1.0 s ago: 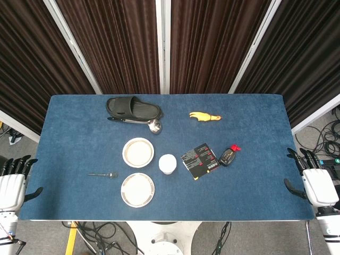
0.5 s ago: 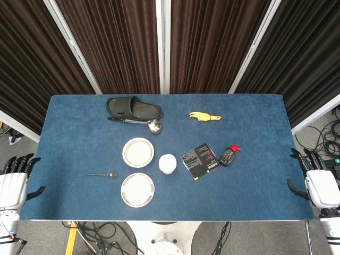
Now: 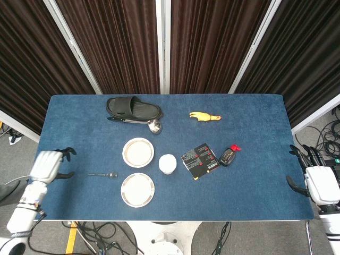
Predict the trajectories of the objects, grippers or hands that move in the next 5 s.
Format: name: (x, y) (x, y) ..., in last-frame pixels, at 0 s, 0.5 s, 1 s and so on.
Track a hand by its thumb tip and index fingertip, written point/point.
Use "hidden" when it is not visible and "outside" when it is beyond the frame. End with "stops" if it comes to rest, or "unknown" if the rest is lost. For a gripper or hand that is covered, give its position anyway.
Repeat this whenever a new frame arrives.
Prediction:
clear plastic spoon: (104, 175) (104, 175) (104, 175) (104, 175) (101, 167) (106, 152) (120, 143) (125, 145) (127, 147) (125, 147) (135, 148)
left robot hand: (74, 173)/(76, 154) (99, 176)/(100, 164) (98, 178)/(99, 171) (97, 177)/(98, 173) (94, 169)/(96, 164) (101, 153)/(103, 149) (115, 143)/(117, 139) (120, 146)/(123, 142) (122, 148)/(125, 144) (119, 148)/(121, 143) (127, 148)/(129, 143)
right robot hand: (287, 176)/(290, 145) (286, 176)/(289, 145) (285, 176)/(288, 146) (285, 177)/(288, 146) (287, 176)/(290, 145) (289, 176)/(292, 144) (291, 175)/(294, 144) (292, 176)/(296, 144) (293, 177)/(297, 145) (292, 176)/(296, 145) (295, 172)/(299, 141)

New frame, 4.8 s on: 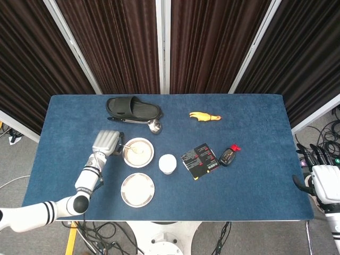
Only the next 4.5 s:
clear plastic spoon: (129, 148) (143, 149) (151, 152) (156, 155) (159, 156) (157, 156) (154, 157) (135, 172) (133, 185) (133, 187)
left robot hand: (122, 148)/(123, 143) (134, 148)/(137, 143) (146, 151)/(148, 147) (152, 154)/(156, 150) (153, 152)/(158, 149) (150, 151)/(155, 148) (145, 154)/(149, 149) (131, 172)/(133, 166) (130, 182)/(133, 178) (117, 171)/(122, 157)
right robot hand: (293, 175)/(297, 143) (298, 169)/(302, 137) (299, 170)/(303, 138) (301, 171)/(305, 140) (300, 172)/(305, 141) (300, 173)/(304, 141) (298, 173)/(303, 141) (295, 173)/(299, 141) stops

